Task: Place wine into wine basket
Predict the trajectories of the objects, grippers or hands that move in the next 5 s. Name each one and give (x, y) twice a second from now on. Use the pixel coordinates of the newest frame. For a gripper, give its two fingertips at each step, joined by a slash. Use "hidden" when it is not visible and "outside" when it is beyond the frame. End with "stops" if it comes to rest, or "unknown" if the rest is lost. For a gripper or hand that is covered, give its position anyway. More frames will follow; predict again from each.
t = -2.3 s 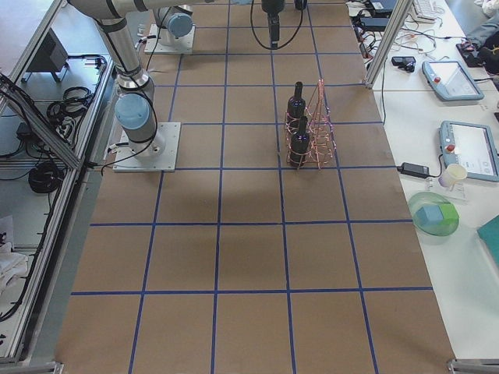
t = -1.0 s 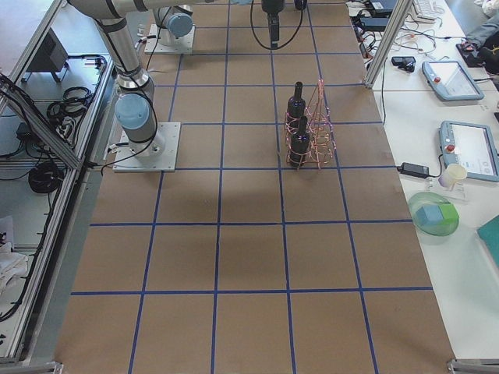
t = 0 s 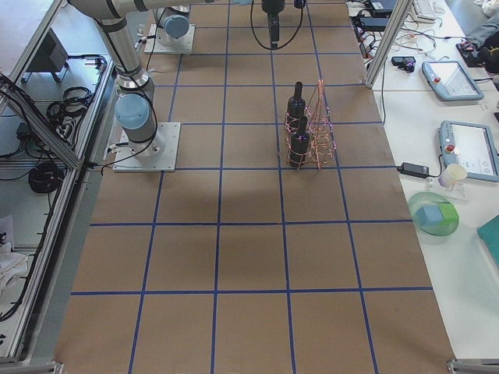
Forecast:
dark wine bottle: hidden hidden (283, 15) (278, 26) (274, 38) (270, 48) (269, 49) stops
robot's left gripper: outside outside outside (281, 11)/(282, 15) (276, 21)/(276, 24) (274, 26)/(274, 30) (274, 28)/(274, 32) (274, 29)/(274, 32) (274, 26)/(275, 33) (273, 13)/(274, 24) outside

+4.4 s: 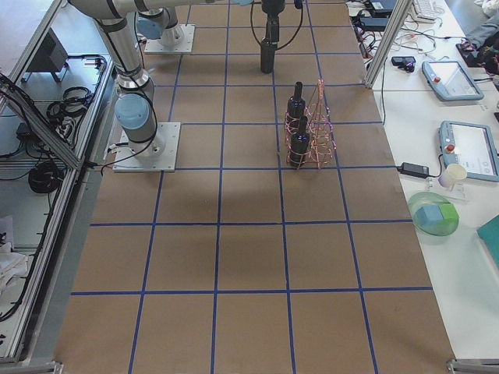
dark wine bottle: (267, 51) (267, 51) (267, 51) (267, 51) (267, 51) (267, 51) (267, 51) (267, 51) (268, 51) (269, 50) (278, 55)
robot's left gripper: (273, 18)/(274, 29) outside outside outside outside outside stops
robot's right gripper: (272, 34)/(274, 49) (272, 35)/(274, 50) (279, 29)/(280, 44) (282, 14)/(281, 30) (283, 10)/(283, 24) (277, 17)/(282, 30) (270, 24)/(275, 34) (268, 28)/(272, 35) (269, 30)/(271, 34) (270, 28)/(272, 32) (280, 30)/(282, 34)

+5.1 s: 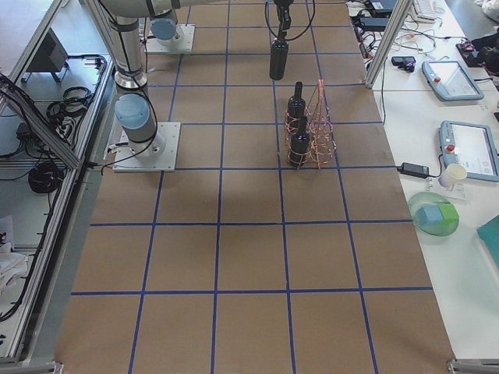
dark wine bottle: (279, 56) (279, 78) (282, 94) (293, 99) (304, 103) (305, 110) (304, 117) (301, 123) (299, 126) stops
robot's right gripper: (282, 31)/(283, 36) (283, 54)/(284, 60) (287, 72)/(289, 79) (304, 79)/(307, 86) (311, 81)/(314, 88) (312, 85)/(314, 92) (309, 93)/(311, 100) (308, 99)/(310, 106) (305, 90)/(310, 104) (285, 64)/(288, 82) (268, 39)/(270, 55)

